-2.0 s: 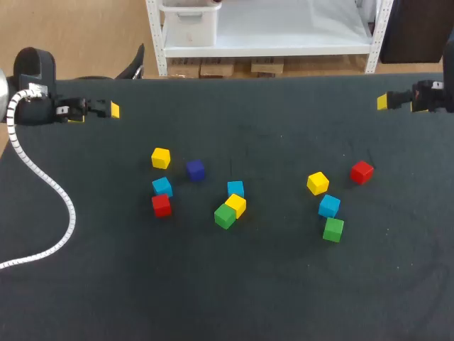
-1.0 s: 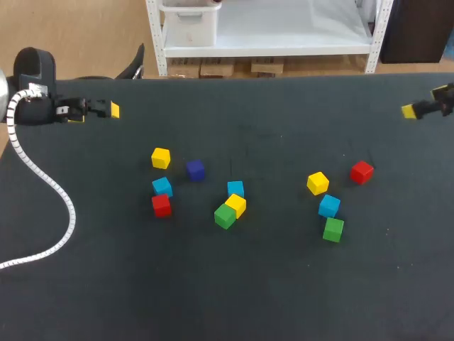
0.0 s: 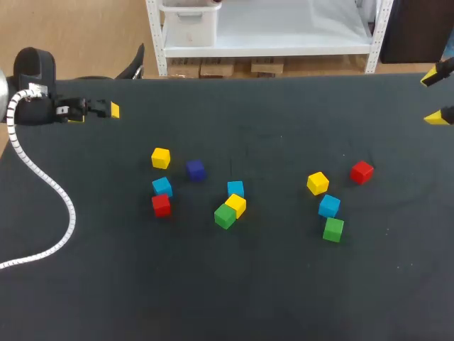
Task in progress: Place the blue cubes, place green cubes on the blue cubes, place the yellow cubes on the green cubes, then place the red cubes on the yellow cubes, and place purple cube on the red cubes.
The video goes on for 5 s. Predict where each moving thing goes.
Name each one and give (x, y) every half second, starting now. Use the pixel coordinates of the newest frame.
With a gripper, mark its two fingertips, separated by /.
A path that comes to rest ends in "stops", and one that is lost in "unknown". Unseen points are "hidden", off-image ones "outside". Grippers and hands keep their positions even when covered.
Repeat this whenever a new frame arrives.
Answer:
robot's left gripper: (82, 117)/(115, 113) (82, 117)/(115, 113) (82, 117)/(115, 113) (82, 117)/(115, 113) (78, 100)/(109, 108) (76, 92)/(91, 119) (101, 102)/(94, 141) (154, 136)/(130, 178) (197, 158)/(159, 188) (212, 151)/(190, 186) (214, 167)/(206, 204)
robot's right gripper: (428, 119)/(425, 84) (420, 124)/(408, 90) (429, 121)/(409, 93) (431, 123)/(412, 94) stops

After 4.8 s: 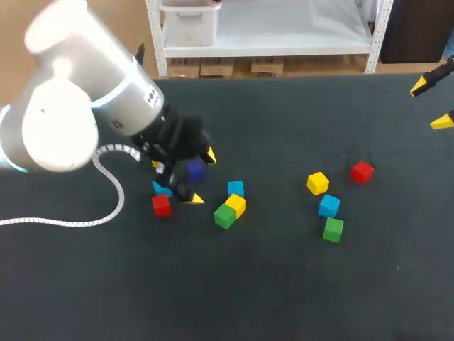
blue cube: (236, 190) (236, 190) (236, 190) (236, 190) (236, 190) (236, 190) (236, 190) (241, 184) (247, 176) (254, 168) (253, 168)
yellow cube: (236, 206) (236, 206) (238, 207) (241, 208) stops
robot's left gripper: (212, 163)/(200, 199) (216, 164)/(209, 201) (219, 166)/(215, 200) (229, 167)/(229, 201) (222, 167)/(232, 198) (232, 174)/(236, 203) (232, 183)/(233, 196) (237, 174)/(238, 185) (248, 161)/(248, 173) stops

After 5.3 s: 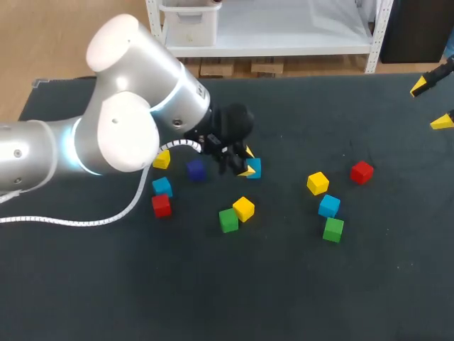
robot's left gripper: (250, 161)/(251, 171) (250, 161)/(250, 172) (250, 160)/(250, 173) (246, 148)/(249, 179) (250, 149)/(251, 181) (250, 146)/(252, 178) (250, 145)/(252, 176) (250, 142)/(251, 173) (240, 143)/(243, 172) (191, 146)/(197, 177) (175, 154)/(184, 187)

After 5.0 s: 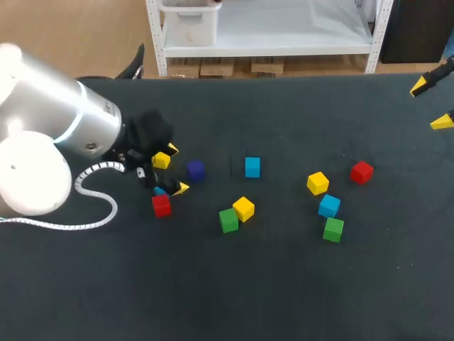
blue cube: (162, 188) (162, 188) (162, 188) (166, 186) (171, 181) (190, 174) (218, 165) (226, 165) (229, 167) stops
red cube: (162, 205) (157, 206) (149, 208) (145, 210) stops
robot's left gripper: (175, 154)/(184, 187) (168, 165)/(179, 197) (156, 172)/(167, 200) (154, 180)/(161, 197) (159, 181)/(163, 192) (189, 157)/(191, 169) (218, 152)/(219, 164) (227, 160)/(227, 171) stops

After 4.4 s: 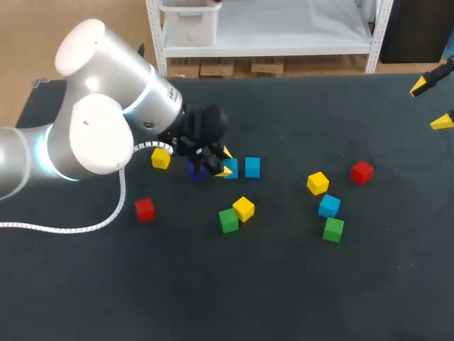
robot's left gripper: (229, 161)/(229, 172) (228, 161)/(228, 172) (228, 158)/(228, 176) (215, 139)/(218, 170) (163, 135)/(162, 170) (120, 114)/(115, 149) stops
robot's right gripper: (431, 125)/(413, 95) (431, 125)/(413, 95) (431, 125)/(413, 95) (431, 125)/(413, 95) (431, 125)/(413, 95) (431, 125)/(413, 95) (432, 124)/(412, 93) (432, 152)/(395, 121) (404, 196)/(365, 166) (380, 216)/(341, 190) (365, 216)/(326, 192)

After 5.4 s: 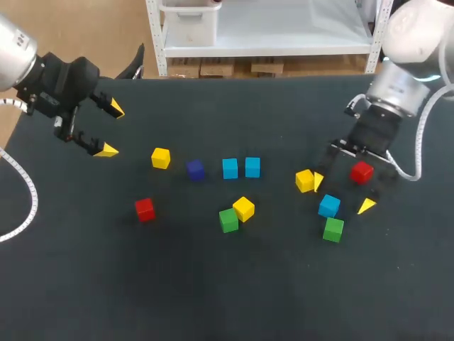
blue cube: (329, 206) (329, 206) (329, 206) (329, 200) (329, 178) (316, 143) (295, 142) (286, 155) (285, 162) (285, 167) (282, 165)
yellow cube: (306, 180) (303, 181) (301, 181) (301, 181) (301, 181) (301, 181) (301, 181) (301, 181) (301, 186) (300, 192) (300, 194)
robot's right gripper: (355, 213)/(315, 192) (349, 212)/(310, 193) (342, 211)/(313, 198) (333, 207)/(319, 200) (342, 176)/(330, 168) (327, 138)/(321, 128) (294, 144)/(292, 133) (288, 160)/(287, 148) (289, 170)/(288, 159) (286, 178)/(285, 167) (289, 168)/(288, 157)

